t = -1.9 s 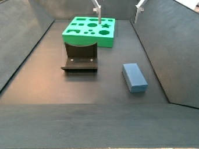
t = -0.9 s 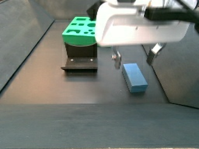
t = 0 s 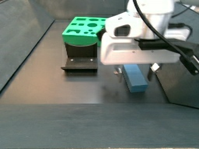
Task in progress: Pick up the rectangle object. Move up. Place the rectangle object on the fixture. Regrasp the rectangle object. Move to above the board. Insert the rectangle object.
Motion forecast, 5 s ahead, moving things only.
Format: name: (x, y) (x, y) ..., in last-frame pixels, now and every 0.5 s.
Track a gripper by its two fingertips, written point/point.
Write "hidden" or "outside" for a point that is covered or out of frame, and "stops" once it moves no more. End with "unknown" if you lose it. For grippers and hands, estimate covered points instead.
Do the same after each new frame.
blue rectangular block: (135, 78) (139, 76) (141, 75) (141, 75) (141, 72) (142, 64) (144, 56) (148, 46) (153, 33) (143, 20) (123, 12)
gripper: (120, 81)/(146, 79) (134, 86)/(159, 85) (141, 85)/(152, 85) (140, 84)/(151, 83) (141, 84)/(152, 83) (142, 74)/(154, 74) (143, 67)/(156, 66) (146, 58)/(160, 57) (152, 44)/(166, 44) (138, 27)/(153, 27) (119, 16)/(132, 17)

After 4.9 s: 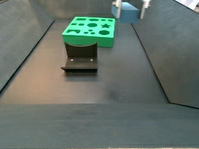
blue rectangular block: (126, 13) (113, 7) (104, 8) (96, 9) (88, 9) (82, 11) (80, 22) hidden hidden (82, 49) (82, 49)
gripper: (122, 18)/(136, 19) (108, 11)/(121, 12) (98, 14)/(111, 14) (89, 19)/(102, 20) (83, 19)/(95, 19) (75, 19)/(88, 18) (76, 34)/(87, 34) (76, 50)/(87, 50) (76, 63)/(86, 63) (68, 58)/(90, 58) (65, 44)/(90, 45)

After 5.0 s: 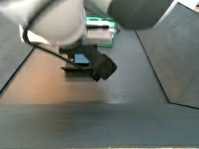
gripper: (65, 44)/(90, 45) (63, 26)/(89, 25) (65, 5)/(91, 3) (65, 6)/(91, 4) (65, 7)/(91, 4) (65, 6)/(92, 4) (65, 4)/(93, 3) (65, 7)/(93, 4) (68, 28)/(94, 26) (70, 44)/(94, 42) (71, 48)/(93, 47)

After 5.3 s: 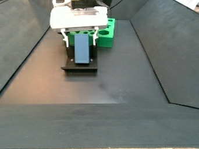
blue rectangular block: (82, 49) (75, 37) (67, 18) (60, 5) hidden hidden hidden hidden hidden hidden (93, 0)
gripper: (71, 48)/(93, 47) (71, 38)/(82, 38) (61, 17)/(73, 17) outside outside outside outside outside outside outside outside

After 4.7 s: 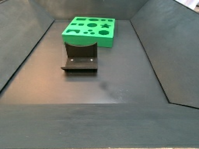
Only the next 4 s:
blue rectangular block: hidden (93, 0) (90, 1) (87, 3) (84, 6) (81, 8) (81, 8) (81, 10) (82, 12)
gripper: outside outside outside (83, 1)/(90, 1) (78, 7)/(85, 8) (77, 8)/(84, 8) (76, 8)/(83, 9) (77, 9)/(84, 10) (78, 12)/(85, 13)

